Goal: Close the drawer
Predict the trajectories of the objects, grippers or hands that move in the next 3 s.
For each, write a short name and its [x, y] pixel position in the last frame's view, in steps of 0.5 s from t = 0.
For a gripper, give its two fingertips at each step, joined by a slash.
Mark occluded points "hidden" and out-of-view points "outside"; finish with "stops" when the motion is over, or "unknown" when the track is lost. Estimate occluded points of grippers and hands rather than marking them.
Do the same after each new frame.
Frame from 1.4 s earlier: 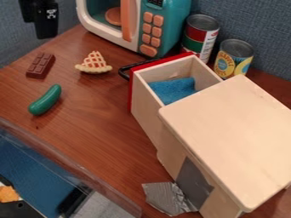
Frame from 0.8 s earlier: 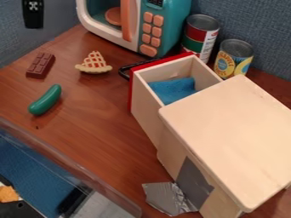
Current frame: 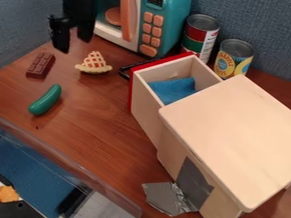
red-fronted wooden drawer: [175, 95] [175, 95] [175, 95] [181, 102] [191, 115] [201, 127] [207, 135]
black robot gripper: [63, 52]/[85, 41] [77, 59]/[99, 49] [91, 66]/[113, 57] [102, 78]/[123, 69] [110, 95]/[132, 84] [119, 112]/[141, 100] [112, 95]/[129, 83]

